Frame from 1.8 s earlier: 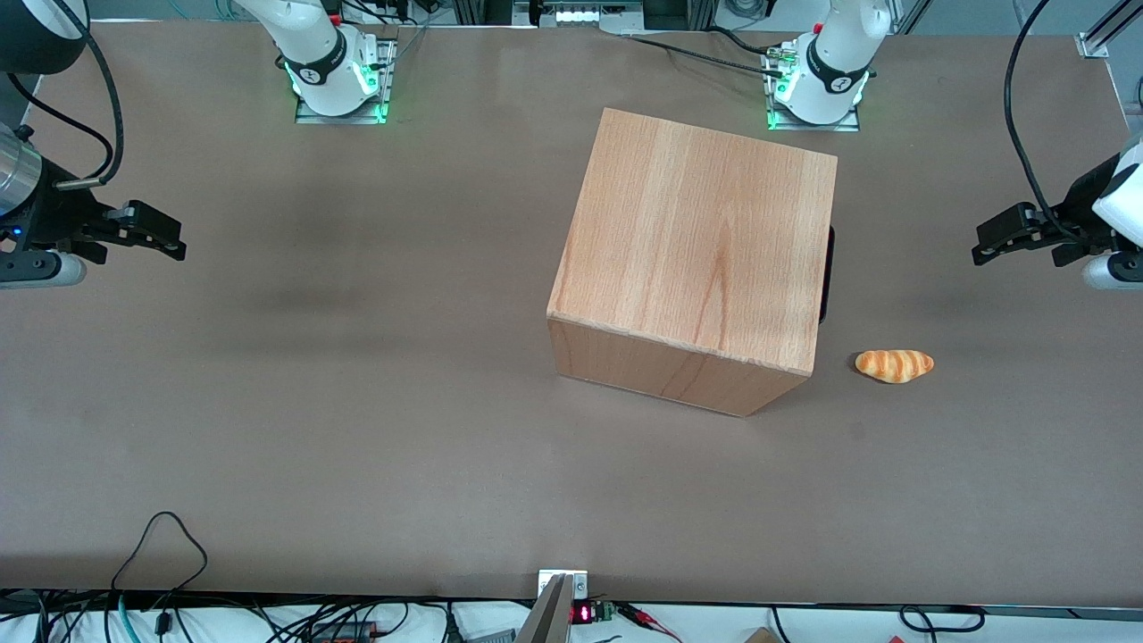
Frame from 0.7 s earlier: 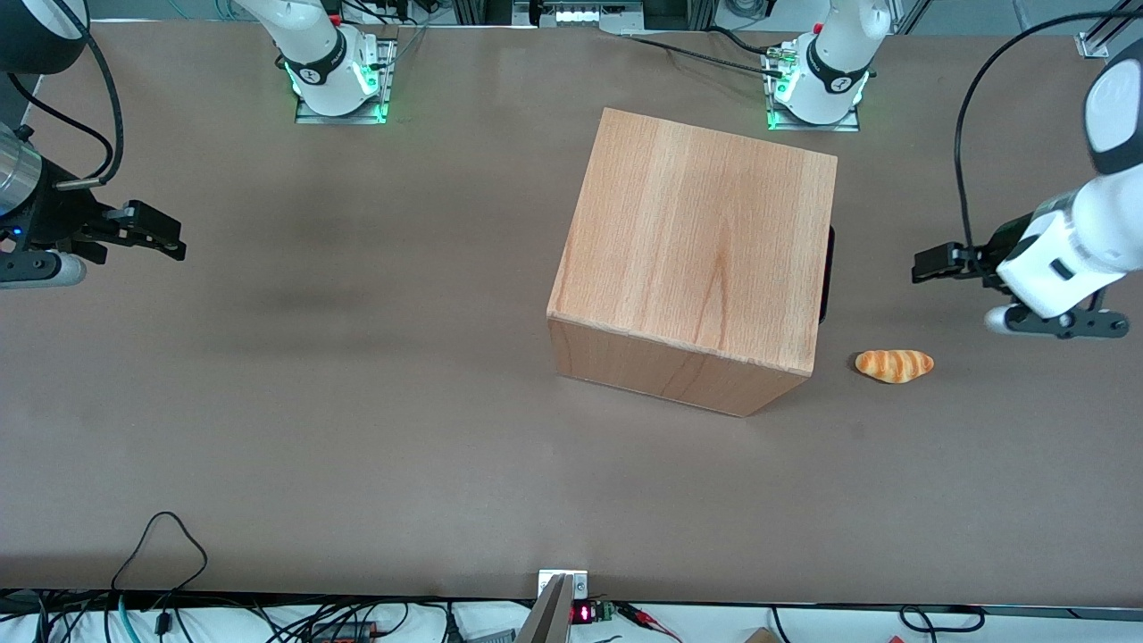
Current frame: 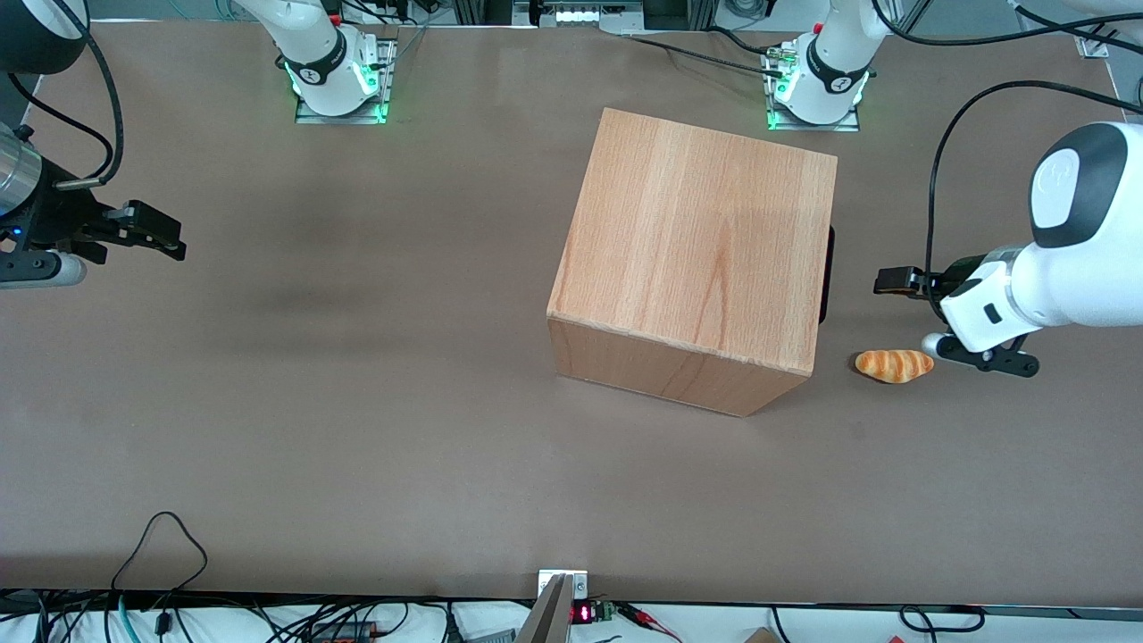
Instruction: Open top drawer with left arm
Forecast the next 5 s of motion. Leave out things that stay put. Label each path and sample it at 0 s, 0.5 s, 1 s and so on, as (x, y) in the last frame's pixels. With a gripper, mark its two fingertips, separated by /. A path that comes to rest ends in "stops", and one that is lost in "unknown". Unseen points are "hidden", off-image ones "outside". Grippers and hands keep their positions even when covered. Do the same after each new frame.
wooden drawer with black handle: (725, 277) (725, 277) (725, 277) (725, 277) (725, 277) (727, 277) (746, 280) (771, 285) (803, 292) (844, 299) (884, 307)
gripper: (878, 287)/(934, 300) (857, 273)/(905, 291) (831, 274)/(875, 293) (822, 274)/(866, 293) (822, 275)/(865, 294) (817, 283)/(859, 301) (831, 293)/(875, 309) (858, 301)/(904, 315) (888, 309)/(935, 321) (923, 320)/(968, 329) (967, 333)/(1012, 339)

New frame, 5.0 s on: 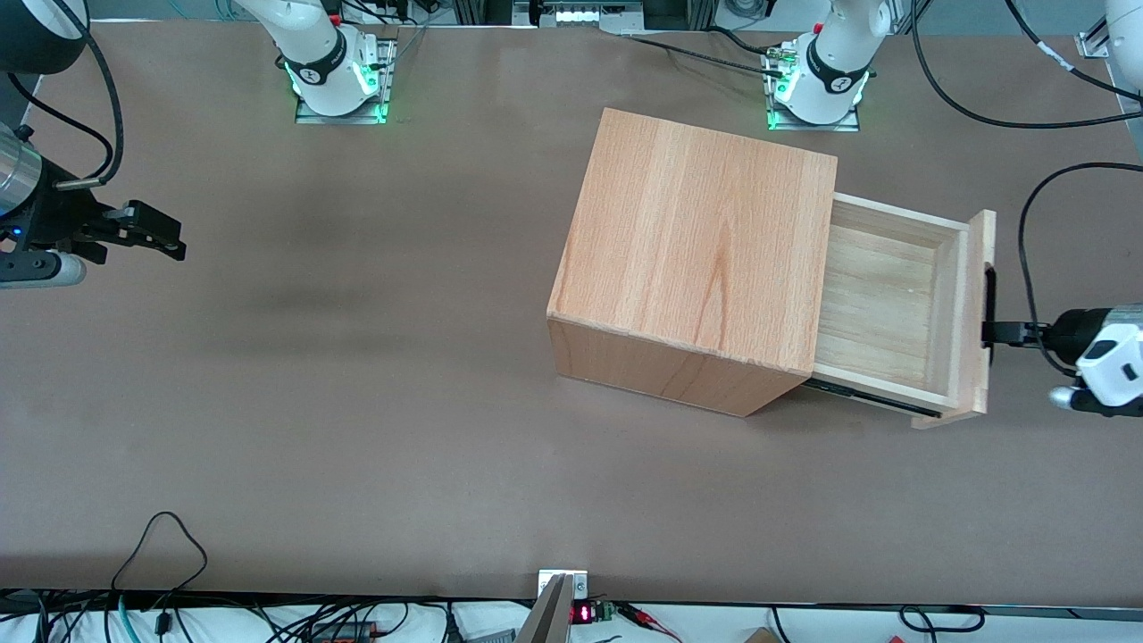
gripper: (970, 333)/(1015, 339) (990, 340)/(1034, 344) (988, 341)/(1031, 345) (987, 347)/(1028, 351) (985, 349)/(1027, 355) (988, 341)/(1028, 346) (992, 335)/(1033, 340) (1003, 329)/(1045, 335) (1052, 306)/(1101, 315) (1035, 295)/(1096, 302) (984, 263)/(1053, 270)

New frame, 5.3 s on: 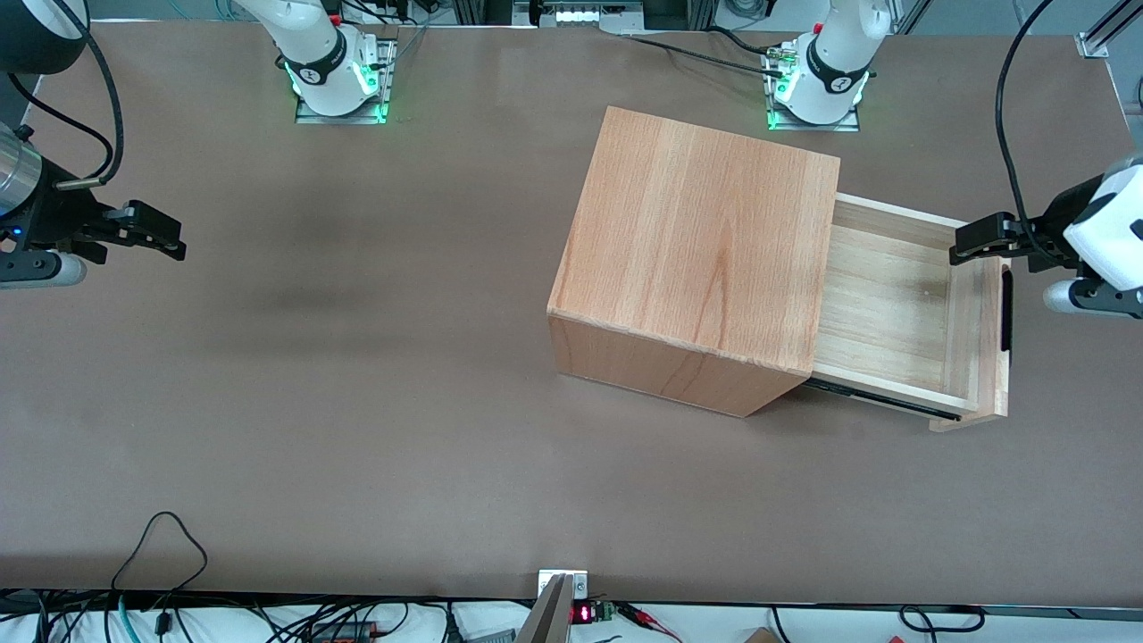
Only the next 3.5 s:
gripper: (954, 258)/(1026, 265) (951, 247)/(1020, 251) (945, 241)/(1014, 246) stops

